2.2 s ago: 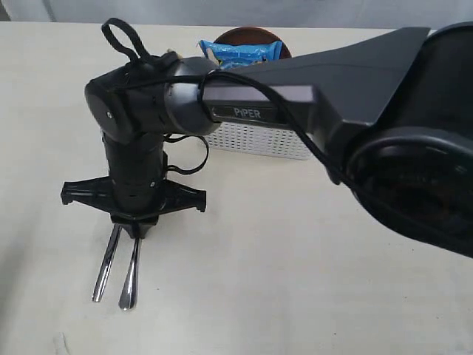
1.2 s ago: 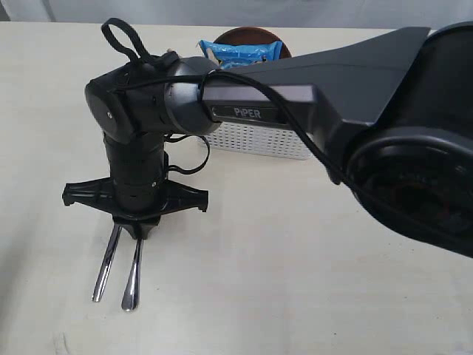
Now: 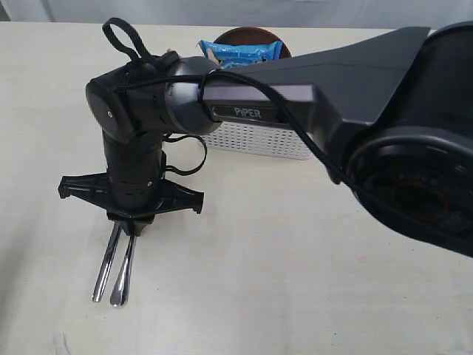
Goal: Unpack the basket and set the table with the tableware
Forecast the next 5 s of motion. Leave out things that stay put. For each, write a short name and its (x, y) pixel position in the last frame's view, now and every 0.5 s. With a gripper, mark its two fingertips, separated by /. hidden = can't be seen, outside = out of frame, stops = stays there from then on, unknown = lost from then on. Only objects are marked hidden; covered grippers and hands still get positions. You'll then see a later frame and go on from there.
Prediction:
white ceramic bowl: hidden hidden (304, 101) (304, 101) (304, 101) (304, 101) (306, 102) (307, 100) (299, 87) (309, 74) (324, 61)
white plastic basket: (259, 111) (259, 111) (259, 111) (259, 111) (259, 111) (259, 111) (260, 111) (262, 114) (272, 126) (277, 121) (282, 112)
red-brown wooden spoon: hidden hidden (250, 104) (250, 104) (250, 104) (250, 104) (250, 104) (253, 106) (265, 114) (277, 107) (289, 95)
wooden chopstick: hidden hidden (226, 90) (226, 90) (226, 90) (226, 90) (227, 91) (231, 98) (247, 131) (261, 130) (274, 120)
wooden chopstick: hidden hidden (225, 86) (225, 86) (225, 86) (225, 86) (226, 87) (229, 94) (243, 127) (257, 126) (271, 116)
blue chips bag: (242, 75) (242, 75) (242, 75) (242, 75) (242, 75) (242, 75) (242, 75) (241, 78) (236, 95) (244, 95) (255, 91)
brown wooden plate: (250, 70) (250, 70) (250, 70) (250, 70) (250, 70) (250, 70) (250, 70) (247, 71) (231, 77) (237, 80) (248, 83)
shiny metal cup: hidden hidden (224, 113) (224, 113) (224, 113) (224, 113) (224, 114) (231, 119) (265, 142) (277, 140) (282, 131)
robot's right gripper: (132, 231)/(135, 231) (127, 226)/(163, 225) (165, 82)/(202, 81) (275, 52)/(306, 40) (305, 59)/(340, 54) (304, 87)/(339, 84) (301, 96)/(335, 93) (301, 108)/(332, 104) (327, 95)/(331, 94) (343, 49)/(346, 48) (356, 39)/(359, 38)

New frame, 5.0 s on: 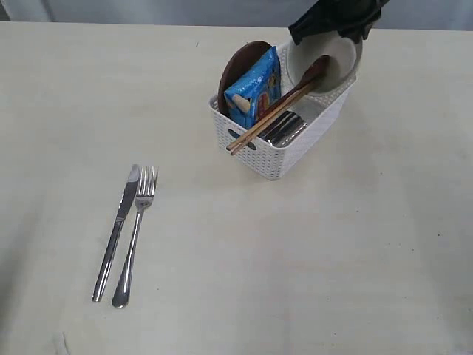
white ceramic bowl: (324, 61) (321, 65) (336, 54) (361, 27) (394, 4) (395, 10) (315, 124) (266, 181) (227, 226) stops
white plastic basket: (282, 112) (282, 112) (289, 108) stops
red-brown wooden spoon: (289, 95) (285, 101) (299, 90) (311, 73) (295, 81) stops
wooden chopstick: (274, 120) (271, 123) (283, 113) (301, 95) (285, 104) stops
wooden chopstick: (271, 116) (268, 119) (279, 111) (294, 95) (280, 107) stops
brown wooden plate: (248, 83) (248, 83) (255, 79) stops
shiny metal cup: (282, 131) (282, 131) (289, 126) stops
robot's right gripper: (356, 39)/(359, 38) (341, 57)/(344, 56) (366, 28)/(370, 26) outside outside (440, 2)/(445, 3) (334, 196)/(338, 196) (274, 231)/(277, 231) (253, 225)/(277, 224) (273, 113)/(306, 114) (306, 72)/(334, 81)

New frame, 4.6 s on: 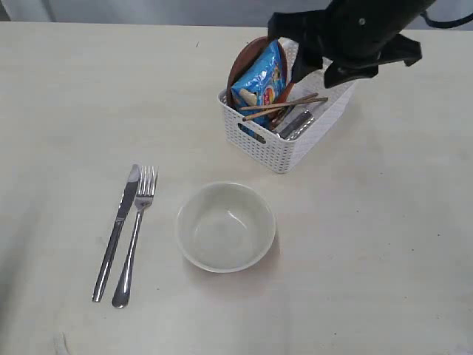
red-brown wooden spoon: (293, 81) (293, 81) (293, 82) (312, 65) (344, 37) (376, 9) (324, 101) (282, 161) (275, 177) (265, 195) (252, 212)
robot's right gripper: (290, 81)/(323, 86) (299, 72)/(326, 82) (287, 72)/(311, 81) (292, 79)/(301, 82) (299, 44)/(303, 45) outside (326, 91)/(329, 86) (267, 161)/(266, 156) (269, 175)/(267, 171) (262, 190)/(260, 186) (268, 205)/(252, 170)

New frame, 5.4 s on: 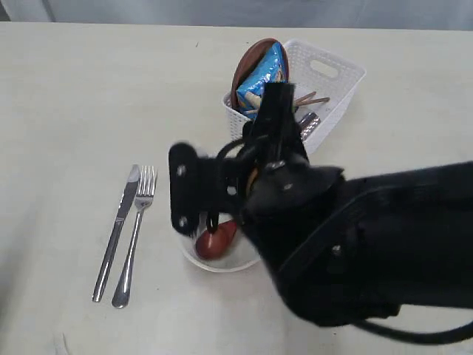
white plastic basket: (294, 107) (294, 107) (294, 107) (294, 107) (294, 107) (294, 107) (303, 117) stops
wooden chopstick: (287, 106) (287, 106) (287, 106) (287, 106) (287, 106) (287, 106) (281, 106) (288, 66) (276, 100) (264, 135) (255, 179)
blue chips bag: (264, 87) (264, 87) (264, 87) (264, 87) (264, 87) (263, 90) (268, 98) (270, 96) (270, 96) (270, 95) hidden
brown wooden plate: (260, 79) (260, 79) (260, 79) (260, 79) (260, 79) (260, 79) (271, 82) (273, 81) (273, 81) (273, 81) hidden
shiny metal cup: (299, 127) (299, 127) (299, 127) (299, 127) (299, 127) (299, 127) (281, 135) stops
robot's right gripper: (267, 179)/(264, 138) (314, 35)/(351, 32) (272, 84)/(291, 68) (276, 110)/(283, 81) (279, 119)/(284, 91) (270, 125)/(274, 100) (270, 110)/(271, 106) (267, 61)/(268, 57) (267, 24)/(269, 18) (216, 94)/(215, 86) (218, 186)/(218, 179)

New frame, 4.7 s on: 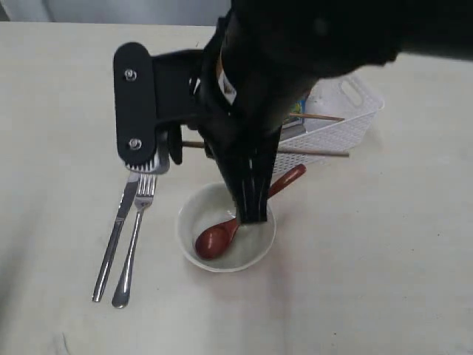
wooden chopstick: (259, 149) (245, 189) (219, 214) (225, 221) (223, 223) (221, 225) stops
wooden chopstick: (286, 115) hidden hidden hidden hidden (286, 115) (286, 115) (286, 115) (289, 98) (279, 110) (260, 140)
robot's right gripper: (222, 148)/(221, 140) (213, 212)/(212, 205) (186, 216)/(186, 209) (190, 224)/(191, 217) (190, 234)/(192, 199) (212, 111)/(232, 84) (251, 113)/(261, 86) (249, 128)/(253, 103) (251, 108)/(252, 105) (256, 64)/(257, 59) (217, 108)/(219, 104)

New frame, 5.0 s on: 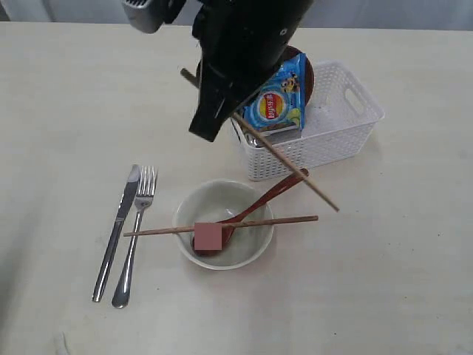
wooden chopstick: (260, 140) (240, 191) (231, 199) (224, 187) (216, 182) (216, 194) (215, 207) (215, 214) stops
blue chips bag: (268, 95) (268, 95) (268, 95) (268, 95) (268, 95) (268, 95) (268, 95) (268, 95) (268, 95) (269, 95) (274, 86)
robot's right gripper: (217, 108)/(219, 104) (180, 180)/(181, 176) (177, 203)/(178, 198) (168, 197)/(167, 192) (167, 194)/(166, 189) (172, 212)/(171, 207) (175, 220)/(171, 194) (229, 76)/(241, 53) (247, 86)/(253, 55) (258, 94)/(259, 66) (267, 87)/(267, 86)

